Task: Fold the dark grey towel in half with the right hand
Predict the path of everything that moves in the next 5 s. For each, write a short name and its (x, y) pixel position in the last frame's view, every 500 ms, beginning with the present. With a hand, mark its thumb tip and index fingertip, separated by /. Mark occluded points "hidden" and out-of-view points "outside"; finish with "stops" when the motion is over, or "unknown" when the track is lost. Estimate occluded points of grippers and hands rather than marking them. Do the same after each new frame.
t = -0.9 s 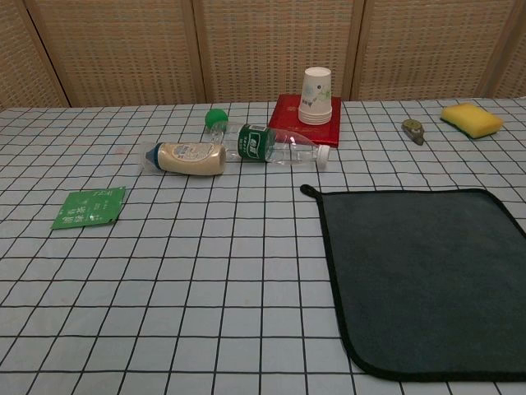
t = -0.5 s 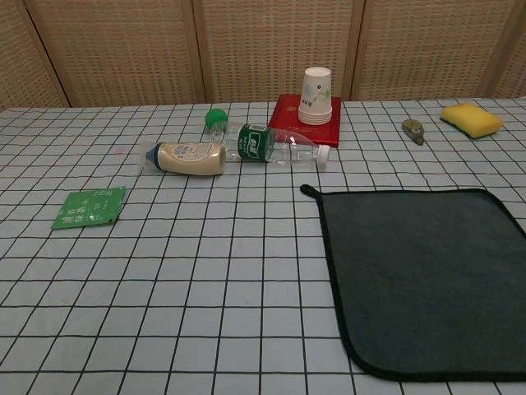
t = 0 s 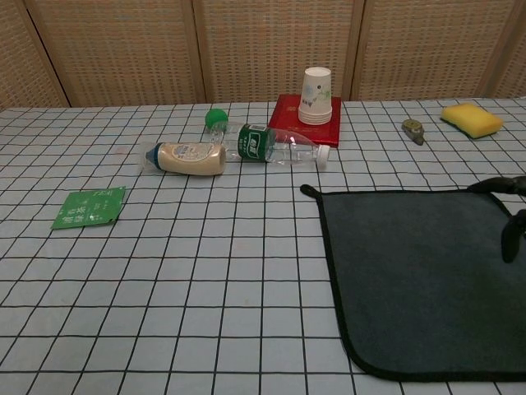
dark grey and yellow towel: (440, 281) (440, 281) (440, 281) (440, 281) (440, 281) (438, 273) (434, 253) (432, 239) (432, 235) (432, 229) (432, 225)
right robot hand: (524, 284)/(507, 262) (508, 351)/(478, 320) (500, 380)/(470, 348) (498, 379)/(476, 354) (487, 357)/(472, 345) (475, 324)/(461, 317) (448, 267)/(431, 250) (427, 236)/(413, 223) (416, 223)/(405, 209) (414, 208)/(405, 195) (414, 201)/(406, 189)

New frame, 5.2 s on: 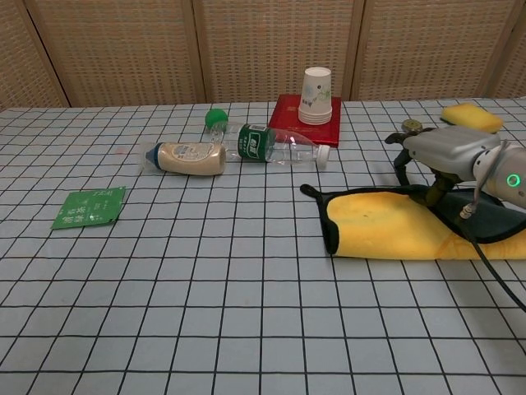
right robot hand: (414, 198)/(407, 187) (417, 197)/(410, 186) (417, 195)/(412, 185) (417, 212)/(380, 153) (426, 187)/(391, 132) (473, 235)/(439, 197) (481, 252)/(457, 224) (485, 239)/(471, 224) (486, 227)/(477, 218) (491, 214)/(484, 204) (505, 201)/(496, 194)

